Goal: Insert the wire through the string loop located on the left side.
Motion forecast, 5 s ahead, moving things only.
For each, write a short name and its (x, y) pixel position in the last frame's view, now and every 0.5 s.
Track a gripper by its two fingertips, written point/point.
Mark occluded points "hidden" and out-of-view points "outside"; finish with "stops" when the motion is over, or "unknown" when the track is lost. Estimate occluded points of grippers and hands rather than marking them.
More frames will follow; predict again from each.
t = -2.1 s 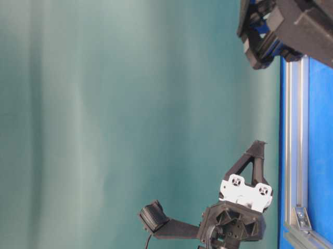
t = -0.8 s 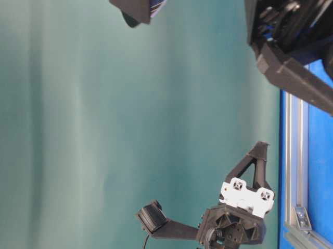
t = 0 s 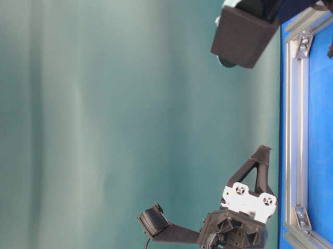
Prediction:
left gripper: (267, 147)/(265, 146) (268, 147)/(266, 147) (269, 148)/(266, 148) (269, 149)/(267, 148) (270, 150)/(267, 149) (270, 150)/(268, 150) (271, 151)/(268, 150) stops

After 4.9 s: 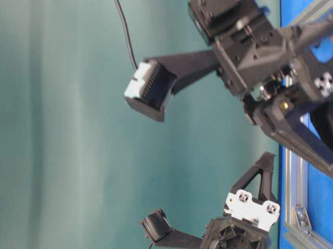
left gripper: (272, 154)/(270, 153) (272, 154)/(270, 153) (272, 154)/(270, 153) (272, 154)/(270, 153) (272, 154)/(270, 153) (272, 154)/(270, 153) (272, 154)/(270, 153) (272, 154)/(270, 153) (270, 179)/(268, 178) (269, 202)/(267, 201) outside

